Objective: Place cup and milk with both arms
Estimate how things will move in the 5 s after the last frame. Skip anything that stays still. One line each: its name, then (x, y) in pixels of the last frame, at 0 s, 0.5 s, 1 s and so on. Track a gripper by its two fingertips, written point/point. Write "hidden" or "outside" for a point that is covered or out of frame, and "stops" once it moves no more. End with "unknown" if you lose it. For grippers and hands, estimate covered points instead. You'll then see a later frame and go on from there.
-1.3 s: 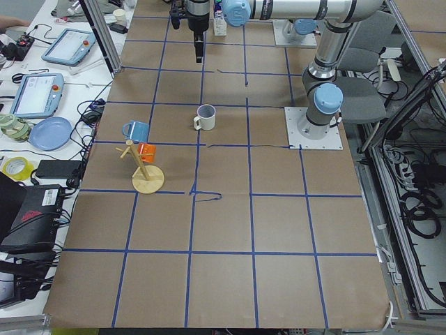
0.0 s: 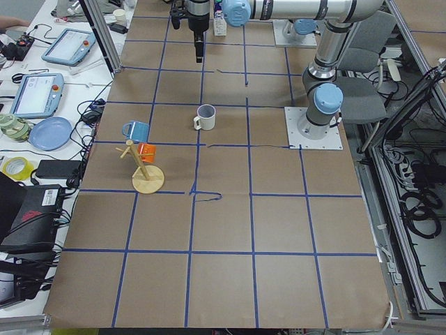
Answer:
white mug: (206, 117) (206, 117) (206, 117) (206, 117) (206, 117) (206, 117) (204, 112) (200, 98) (200, 84) (205, 67) (206, 65)
left gripper: (199, 63)/(199, 59) (199, 63)/(199, 59) (199, 63)/(199, 59) (200, 84)/(200, 79) (201, 111)/(202, 105) (202, 125)/(203, 119) (202, 120)/(202, 115) (198, 104)/(199, 100) (199, 88)/(200, 84) (206, 71)/(206, 67) (206, 70)/(206, 65)
right gripper: outside outside outside outside outside outside (220, 3)/(220, 1) (220, 2)/(220, 0) (219, 7)/(219, 4) (215, 16)/(215, 13) (212, 26)/(212, 23)

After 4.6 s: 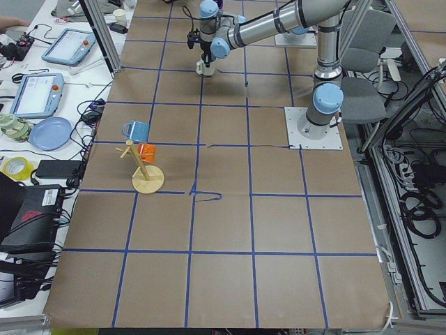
left gripper: (207, 68)/(207, 64) (206, 70)/(206, 65) (199, 72)/(199, 67) (191, 71)/(192, 67) (184, 68)/(186, 64) (187, 63)/(189, 59) (192, 60)/(193, 56) (197, 58)/(198, 54) stops
right gripper: (215, 17)/(215, 15) (211, 27)/(211, 25) (211, 32)/(211, 28) (210, 29)/(210, 24) (210, 22)/(210, 17) outside outside outside outside outside outside

